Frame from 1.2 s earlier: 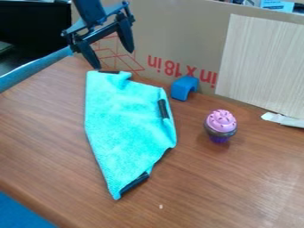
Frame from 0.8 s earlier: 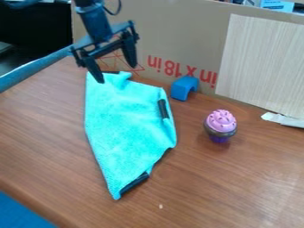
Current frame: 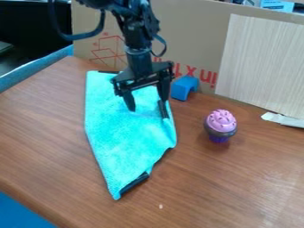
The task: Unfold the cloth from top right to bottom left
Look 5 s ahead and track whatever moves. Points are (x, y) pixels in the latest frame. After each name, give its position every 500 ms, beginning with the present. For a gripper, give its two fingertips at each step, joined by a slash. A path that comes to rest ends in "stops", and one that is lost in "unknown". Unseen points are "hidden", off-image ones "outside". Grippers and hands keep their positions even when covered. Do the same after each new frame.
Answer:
turquoise cloth with black tape: (127, 127) (127, 127) (127, 127) (125, 127) (122, 128) (118, 128) (107, 128) (92, 127) (85, 129) (74, 130) (63, 131)
red toy chili pepper: hidden hidden hidden hidden hidden (118, 111) (118, 111) (117, 111) (116, 111) (109, 111) (100, 111)
black robot gripper: (133, 111)/(164, 101) (144, 124)/(168, 118) (152, 124)/(163, 121) (134, 114)/(142, 112) (104, 106)/(112, 103) (70, 112)/(78, 110) (43, 119)/(50, 117) (11, 113)/(19, 111) (0, 112)/(7, 111) outside outside

